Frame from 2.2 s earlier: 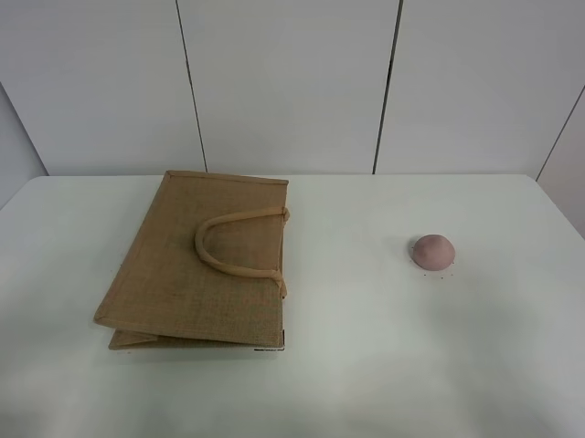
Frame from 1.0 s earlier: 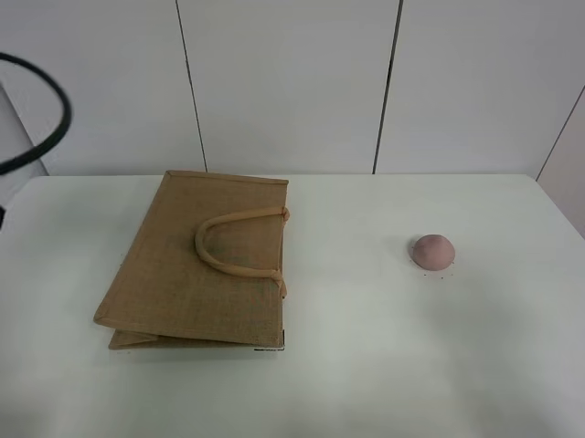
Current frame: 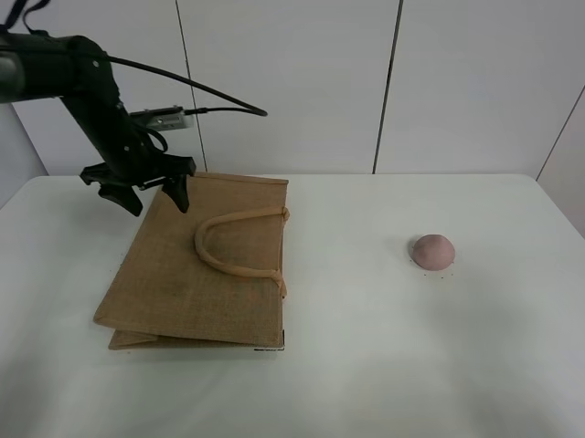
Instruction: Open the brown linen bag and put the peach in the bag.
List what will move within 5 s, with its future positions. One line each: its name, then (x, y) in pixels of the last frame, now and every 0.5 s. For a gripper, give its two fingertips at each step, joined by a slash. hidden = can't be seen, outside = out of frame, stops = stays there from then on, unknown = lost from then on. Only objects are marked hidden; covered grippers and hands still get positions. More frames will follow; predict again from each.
brown linen bag: (204, 263) (204, 263) (204, 263) (205, 265) (204, 264) (205, 259) (210, 244) (216, 233) stops
left gripper: (138, 216)/(185, 213) (177, 229)/(221, 230) (180, 240)/(223, 242) (191, 251)/(216, 253) (194, 234)/(208, 237) (189, 172)/(200, 175) (173, 86)/(185, 88) (160, 57)/(173, 58) stops
right gripper: outside outside outside outside outside outside outside outside (516, 253)/(559, 258) (441, 230)/(501, 224) (411, 243)/(464, 237)

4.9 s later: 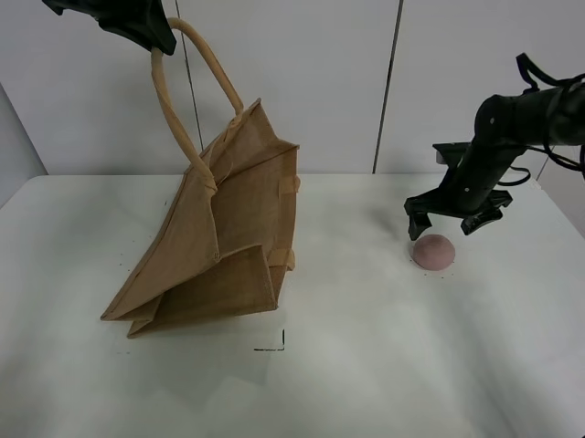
pink peach: (433, 252) (433, 251) (436, 239) (391, 134) (271, 174) (240, 201) (229, 222) (226, 237) stops
right gripper: (412, 240)/(465, 235) (407, 257)/(454, 251) (425, 237)/(429, 241) (384, 128)/(381, 136) (255, 166)/(261, 173) (225, 196)/(232, 205) (215, 212)/(226, 221) (239, 224)/(266, 223) (313, 223)/(361, 206) (399, 206)/(449, 200) (438, 207)/(494, 205)

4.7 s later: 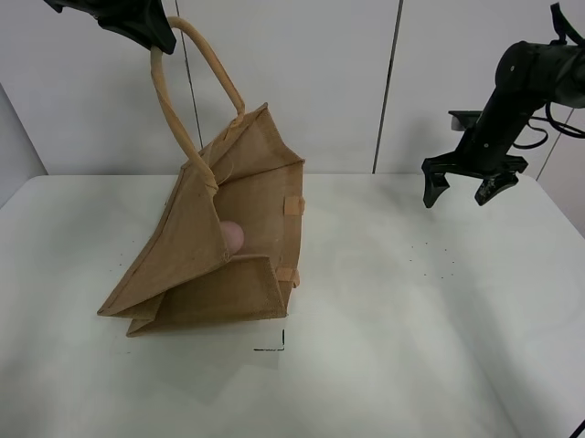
brown linen bag: (219, 236) (219, 236) (219, 236) (219, 236) (219, 236) (222, 242) (225, 251) (224, 259) stops
left gripper: (157, 53)/(172, 54) (157, 53)/(172, 54) (157, 53)/(172, 54) (157, 53)/(172, 54) (157, 53)/(172, 54) (171, 76)/(185, 77) (195, 119)/(207, 120) (217, 187)/(232, 189) (177, 187)/(209, 190) (127, 187)/(170, 189) (71, 171)/(121, 170)
right gripper: (428, 208)/(480, 205) (445, 206)/(505, 204) (513, 313)/(569, 310) (555, 364)/(583, 371) outside outside outside outside outside outside outside

